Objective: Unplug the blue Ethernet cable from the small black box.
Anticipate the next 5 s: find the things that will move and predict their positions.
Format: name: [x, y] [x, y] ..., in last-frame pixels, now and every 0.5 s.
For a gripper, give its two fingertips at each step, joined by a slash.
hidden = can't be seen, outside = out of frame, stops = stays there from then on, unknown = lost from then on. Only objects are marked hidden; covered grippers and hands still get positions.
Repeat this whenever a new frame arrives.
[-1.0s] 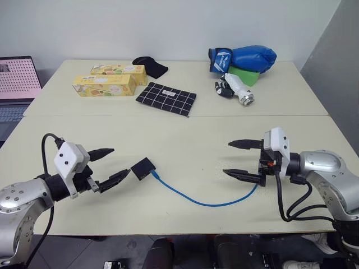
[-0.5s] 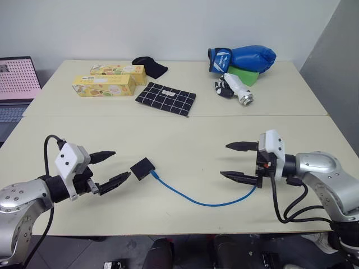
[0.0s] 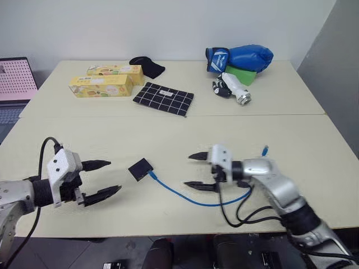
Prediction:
small black box: [142, 169] [142, 169] [148, 163] [166, 149] [157, 160] [156, 156] [162, 160] [167, 163] [167, 165] [166, 168] [164, 168]
blue Ethernet cable: [220, 204] [220, 204] [226, 196] [239, 178] [234, 172] [234, 170] [239, 174] [242, 178] [242, 180] [242, 182] [246, 184]
left gripper: [111, 163]/[122, 187] [109, 165]/[118, 190] [114, 163]/[123, 185] [130, 159]/[139, 172] [153, 158]/[159, 168] [156, 159]/[159, 164] [162, 161]/[163, 167] [165, 164]/[167, 170] [165, 166]/[166, 173] [164, 169]/[165, 175] [163, 169]/[163, 176]
right gripper: [188, 157]/[183, 183] [166, 165]/[161, 182] [164, 161]/[162, 169] [183, 143]/[183, 146] [174, 147]/[175, 152] [173, 144]/[174, 149] [177, 147]/[176, 160] [178, 152]/[176, 171] [177, 154]/[176, 171] [178, 160]/[177, 165] [183, 160]/[182, 164]

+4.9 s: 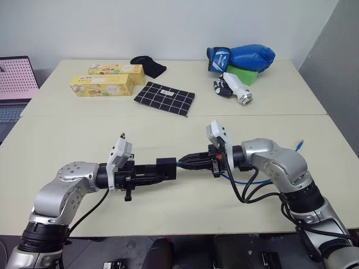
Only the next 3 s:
small black box: [166, 169] [156, 168] [131, 148] [106, 128] [94, 129] [96, 135] [96, 139]
blue Ethernet cable: [242, 182] [261, 191] [267, 188] [273, 185] [275, 186] [277, 187] [279, 187]
left gripper: [164, 169]/[165, 176] [155, 169]/[156, 175] [129, 149]/[133, 153] [103, 129]/[110, 132] [89, 133]/[99, 137] [85, 144]/[101, 151] [82, 151]/[102, 160]
right gripper: [178, 161]/[178, 165] [200, 156]/[199, 160] [198, 141]/[196, 151] [196, 127]/[192, 143] [198, 128]/[193, 144] [215, 132]/[210, 147] [225, 134]/[220, 148]

